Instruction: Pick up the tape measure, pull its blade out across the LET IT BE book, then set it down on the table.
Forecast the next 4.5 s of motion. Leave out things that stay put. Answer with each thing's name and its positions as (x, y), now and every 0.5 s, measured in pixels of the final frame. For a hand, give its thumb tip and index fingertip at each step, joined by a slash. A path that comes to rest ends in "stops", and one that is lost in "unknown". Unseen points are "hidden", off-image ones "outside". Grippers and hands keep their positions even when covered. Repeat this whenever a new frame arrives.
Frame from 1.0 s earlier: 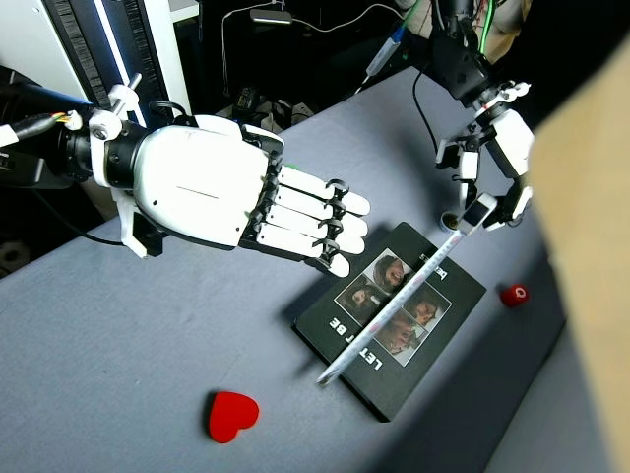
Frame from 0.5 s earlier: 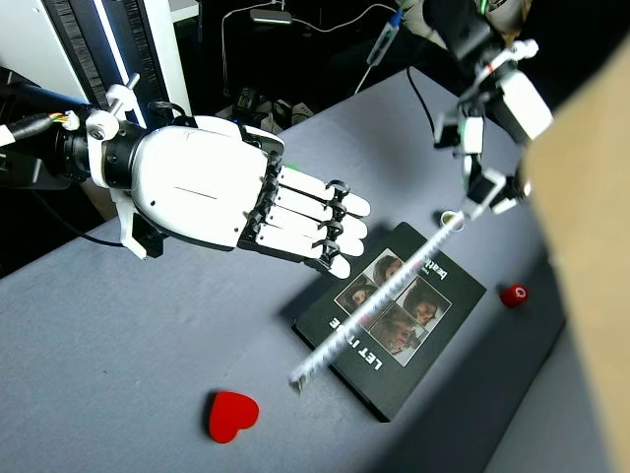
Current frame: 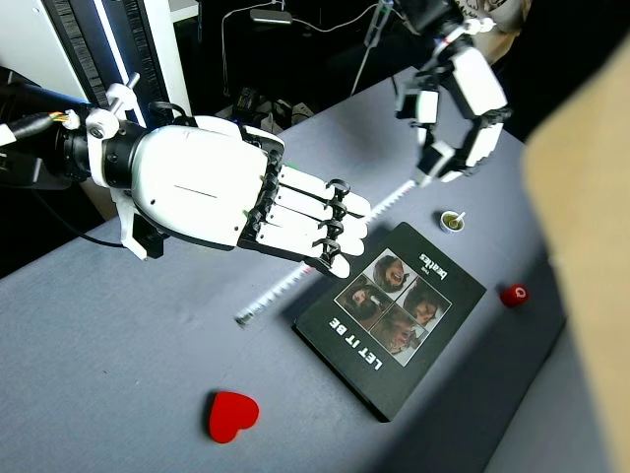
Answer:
tape measure with extended blade: (350, 231) (311, 228) (337, 251) (331, 256) (330, 262) (333, 270) stops
left robot hand: (280, 149)/(369, 210) (279, 151)/(366, 212) (279, 151)/(367, 210) (278, 151)/(367, 210) (278, 151)/(366, 210) (276, 148)/(365, 205) (274, 151)/(362, 208) (275, 187)/(321, 228) (262, 230)/(283, 235) (258, 235)/(278, 232)
right robot hand: (423, 155)/(445, 176) (386, 163)/(406, 183) (400, 180)/(419, 199) (393, 185)/(414, 204) (387, 189)/(409, 207) (383, 193)/(414, 213) (401, 189)/(443, 211) (404, 187)/(436, 206) (344, 175)/(380, 184) (326, 174)/(361, 179)

